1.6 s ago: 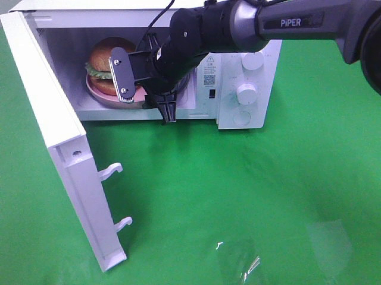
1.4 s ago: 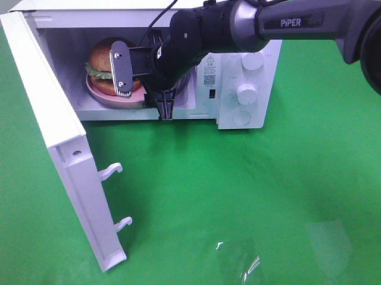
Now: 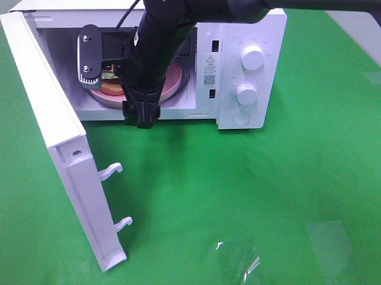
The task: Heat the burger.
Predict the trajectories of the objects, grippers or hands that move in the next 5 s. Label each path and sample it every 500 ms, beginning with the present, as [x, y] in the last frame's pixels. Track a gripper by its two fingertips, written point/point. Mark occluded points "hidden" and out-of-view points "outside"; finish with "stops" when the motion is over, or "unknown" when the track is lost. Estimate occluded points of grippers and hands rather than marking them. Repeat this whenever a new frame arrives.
right gripper: [132, 121]/[127, 107] [174, 137]/[167, 124] [216, 153]/[208, 142] [257, 169]/[249, 159] [326, 167]/[318, 154] outside outside outside outside outside outside

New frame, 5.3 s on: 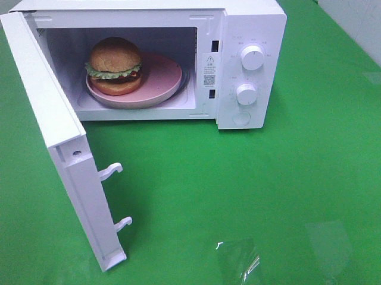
white microwave door: [58, 129] [58, 129] [58, 129] [58, 129] [58, 129] [58, 129] [58, 129] [58, 129] [58, 129] [79, 116] [103, 100]
left gripper: outside outside outside outside outside outside outside outside [21, 102]/[25, 107] [53, 98]/[57, 102] [89, 93]/[93, 97]

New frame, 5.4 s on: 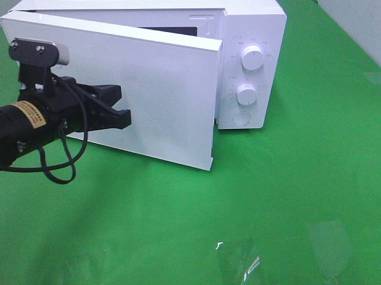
white microwave door: [121, 89] [122, 80] [123, 73] stops
left gripper: [115, 90]/[120, 93] [142, 76]/[148, 78] [167, 70]/[173, 71] [173, 67]/[179, 69] [175, 89]/[181, 91] [178, 150]/[183, 153] [142, 183]/[147, 185] outside outside outside outside

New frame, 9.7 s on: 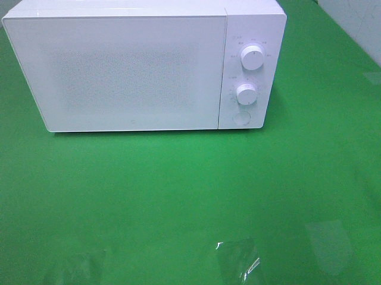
right gripper: outside [361, 50]/[380, 48] [335, 75]/[379, 71] [307, 92]/[359, 90] [271, 94]/[318, 93] [243, 95]/[287, 95] [235, 86]/[275, 86] [226, 90]/[266, 90] [224, 90]/[263, 90] [226, 93]/[263, 93] [236, 93]/[255, 94]

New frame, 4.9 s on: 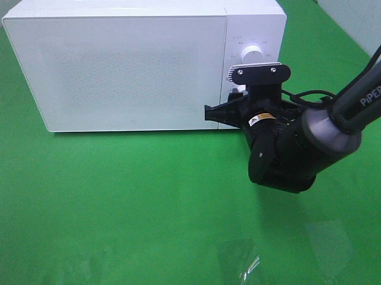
right gripper: [236, 93]/[255, 93] [237, 91]/[255, 96] [240, 89]/[252, 98] [244, 87]/[249, 101] [245, 85]/[245, 104] [240, 83]/[240, 107] [235, 81]/[235, 109] [223, 58]/[228, 95] [186, 111]/[204, 85] [206, 154]/[222, 133] [267, 204]/[280, 180]

